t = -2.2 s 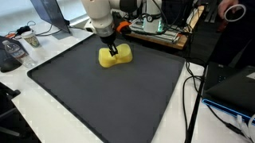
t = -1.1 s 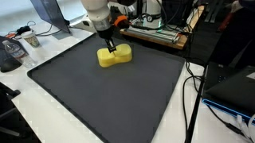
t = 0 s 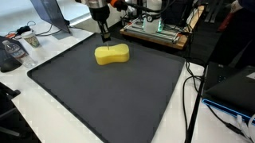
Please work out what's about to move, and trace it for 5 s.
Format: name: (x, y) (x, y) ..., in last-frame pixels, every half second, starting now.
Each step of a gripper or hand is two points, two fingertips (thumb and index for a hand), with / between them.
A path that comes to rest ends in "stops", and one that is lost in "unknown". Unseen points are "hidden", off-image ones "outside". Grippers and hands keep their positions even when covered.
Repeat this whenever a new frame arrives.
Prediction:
thin wooden stick: (108, 45) (110, 45) (114, 46) (118, 50) (120, 56) (116, 60) (108, 62) (102, 62) (98, 60) (94, 54) (93, 46)
human hand: (236, 9)/(231, 13) (237, 9)/(232, 13) (239, 9)/(234, 13) (244, 9)/(239, 13) (246, 10)/(241, 13) (245, 9)/(240, 13) (246, 11)/(240, 16) (245, 13)/(238, 17) (239, 10)/(233, 14) (236, 9)/(231, 13) (235, 9)/(230, 13)
gripper: (105, 39)/(106, 40) (108, 38)/(109, 40) (113, 40)/(114, 42) (118, 46)/(119, 48) (121, 53)/(122, 55) (117, 56)/(119, 58) (109, 59)/(110, 60) (101, 58)/(102, 59) (95, 55)/(96, 56) (89, 48)/(90, 49) (89, 39)/(90, 40)

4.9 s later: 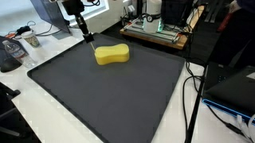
thin wooden stick: (92, 46) (95, 42) (97, 38) (101, 35) (103, 36) (104, 35) (104, 29) (105, 24) (110, 21) (115, 19) (121, 20)
human hand: (235, 9)/(230, 13) (234, 9)/(230, 13) (235, 9)/(230, 13) (236, 8)/(231, 12) (237, 8)/(232, 12) (239, 8)/(234, 11) (240, 6)/(236, 10) stops
gripper: (89, 40)/(89, 40) (91, 35)/(91, 35) (95, 30)/(94, 30) (99, 28)/(99, 28) (101, 28)/(101, 28) (102, 30)/(101, 30) (104, 26)/(103, 25) (105, 17)/(104, 17) (107, 12)/(107, 12) (114, 10)/(114, 10) (119, 11)/(120, 11)

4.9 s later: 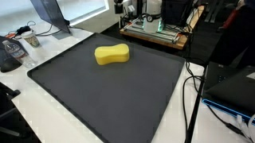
thin wooden stick: (120, 20) (129, 19) (123, 24) (114, 30) (104, 36) (93, 41) (83, 46) (77, 45) (74, 41) (72, 37) (81, 26)
human hand: (241, 6)/(237, 10) (242, 7)/(237, 11) (242, 9)/(236, 13) (241, 11)/(235, 15) (236, 10)/(228, 17) (230, 9)/(219, 18) (223, 8)/(210, 20) (225, 8)/(213, 19) (229, 9)/(221, 16) (233, 10)/(228, 14) (234, 10)/(229, 14)
gripper: (118, 11)/(119, 11) (128, 10)/(130, 11) (132, 12)/(134, 13) (116, 20)/(117, 21) (99, 29)/(100, 30) (85, 34)/(86, 36) (76, 38)/(76, 40) (70, 39)/(70, 40) (66, 36)/(65, 37) (68, 30)/(67, 30) (77, 18)/(77, 18)

